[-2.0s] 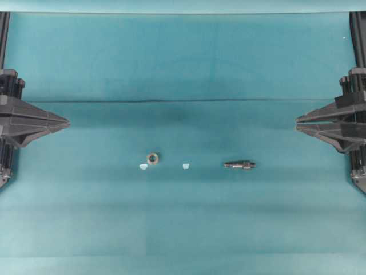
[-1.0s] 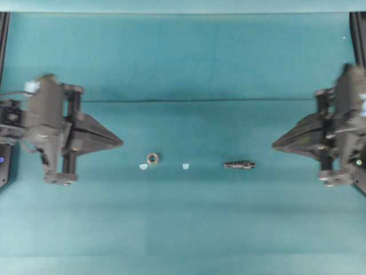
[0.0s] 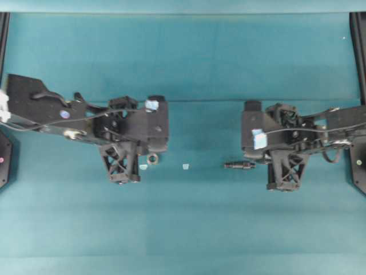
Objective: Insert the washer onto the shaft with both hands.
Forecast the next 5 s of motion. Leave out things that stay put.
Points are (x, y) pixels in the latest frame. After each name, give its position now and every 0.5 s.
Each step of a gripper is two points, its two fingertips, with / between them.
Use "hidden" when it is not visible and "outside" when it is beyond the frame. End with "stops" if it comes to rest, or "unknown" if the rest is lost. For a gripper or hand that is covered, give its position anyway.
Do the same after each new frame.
robot's left gripper: (153, 149)/(153, 150) (154, 149)/(154, 150) (158, 145)/(158, 153) (159, 137)/(158, 166) (155, 142)/(155, 170) (157, 144)/(156, 171) (157, 144)/(156, 171) (157, 144)/(157, 171) (157, 145)/(157, 172) (157, 148)/(156, 169) (157, 154)/(156, 167)
robot's right gripper: (252, 158)/(252, 158) (247, 160)/(247, 160) (246, 169)/(246, 150) (248, 178)/(248, 141) (247, 179)/(247, 142) (248, 180)/(247, 144) (247, 180)/(247, 144) (247, 181)/(247, 146) (246, 181)/(245, 148) (246, 176)/(246, 150) (244, 164)/(244, 160)

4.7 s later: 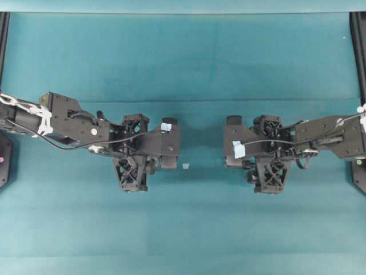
metal washer: (153, 161) (153, 161) (152, 160) (151, 163) (152, 166) (160, 165) (165, 165) (170, 166) (176, 167) (182, 168) (188, 170)
dark metal shaft: (240, 165) (239, 164) (239, 163) (236, 163) (232, 165) (232, 169) (229, 169) (225, 169) (223, 169) (220, 170) (218, 171)
robot's left gripper: (157, 154)/(156, 167) (156, 154)/(156, 167) (156, 154)/(156, 167) (154, 151)/(154, 164) (156, 158)/(156, 172) (162, 157)/(162, 171) (167, 155)/(167, 170) (170, 157)/(170, 172) (179, 157)/(179, 171) (187, 161)/(187, 176) (189, 161)/(189, 176)
robot's right gripper: (246, 170)/(246, 156) (244, 163)/(244, 160) (244, 163)/(244, 159) (239, 161)/(239, 158) (235, 166)/(235, 163) (237, 171)/(237, 168) (233, 172)/(233, 169) (230, 172)/(230, 168) (226, 172)/(226, 168) (224, 174)/(224, 171) (222, 174)/(222, 171)

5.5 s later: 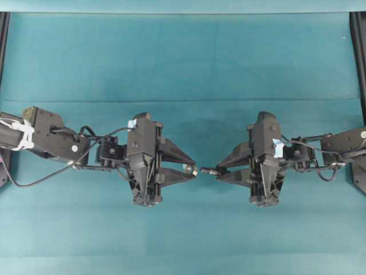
metal washer: (192, 171) (196, 171) (200, 172) (205, 173) (209, 174) stops
dark metal shaft: (216, 171) (214, 172) (212, 172) (211, 173) stops
robot's left gripper: (193, 162)/(194, 177) (196, 163)/(196, 177) (202, 163)/(202, 178) (205, 164)/(205, 179) (211, 165)/(211, 180) (210, 166)/(211, 180) (209, 156)/(211, 189) (208, 156)/(209, 188) (183, 153)/(183, 186) (157, 153)/(157, 185) (153, 153)/(153, 185)
robot's right gripper: (220, 174)/(220, 171) (219, 174)/(219, 171) (216, 176)/(216, 172) stops

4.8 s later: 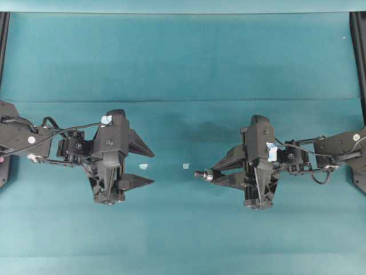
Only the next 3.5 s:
robot's left gripper: (154, 153)/(153, 185) (153, 153)/(153, 185) (153, 153)/(153, 185) (151, 149)/(150, 182) (144, 147)/(143, 180) stops

